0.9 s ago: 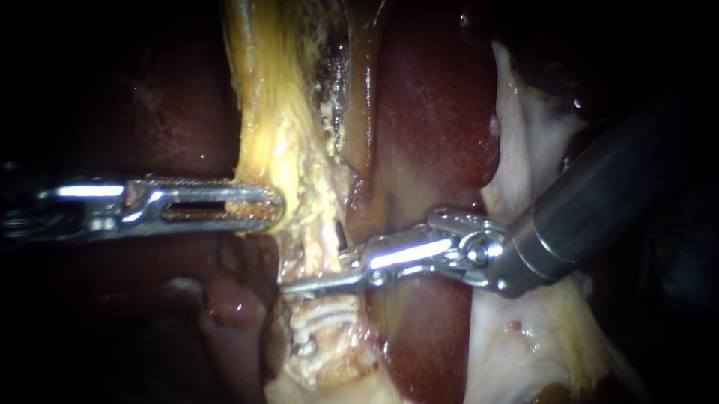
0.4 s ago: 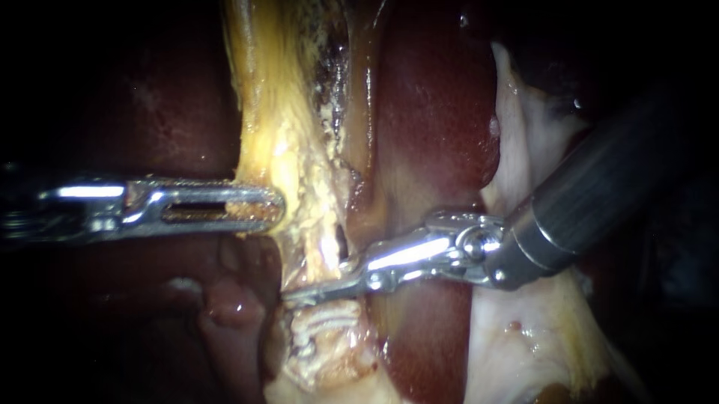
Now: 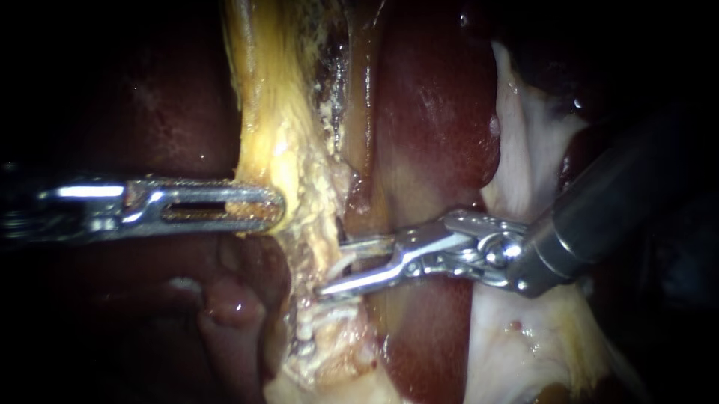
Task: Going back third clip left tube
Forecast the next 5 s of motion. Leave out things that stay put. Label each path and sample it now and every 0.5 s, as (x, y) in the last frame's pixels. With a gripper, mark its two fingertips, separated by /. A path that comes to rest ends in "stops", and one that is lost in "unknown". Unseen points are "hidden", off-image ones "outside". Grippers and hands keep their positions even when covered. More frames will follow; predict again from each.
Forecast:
white surgical clip: (334, 267) (366, 263) (366, 259) (349, 266) (347, 272) (357, 266) (368, 259) (378, 253) (382, 259) (368, 259) (349, 255)
pale yellow tissue tube with clips: (324, 285) (344, 281) (349, 279) (336, 282) (333, 285) (344, 282) (353, 279) (361, 275) (365, 277) (353, 279) (337, 279)
right gripper: (322, 250)/(318, 295) (354, 238)/(361, 296) (367, 235)/(376, 291) (346, 239)/(351, 302) (337, 244)/(342, 312) (351, 234)/(364, 306) (364, 225)/(379, 299) (374, 218)/(390, 292) (379, 222)/(396, 301) (365, 222)/(378, 300) (349, 226)/(352, 290)

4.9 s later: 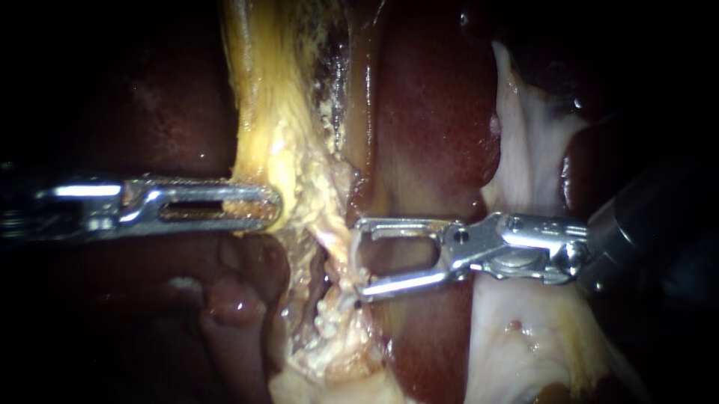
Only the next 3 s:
white surgical clip: (355, 256) (327, 249) (316, 270) (321, 269) (327, 267) stops
pale yellow tissue tube with clips: (342, 278) (321, 279) (317, 284) stops
right gripper: (354, 224)/(359, 294) (329, 230)/(320, 273) (294, 278)/(285, 291) (304, 273)/(294, 304) (315, 268)/(302, 318) (364, 237)/(369, 296) (397, 206)/(408, 281)

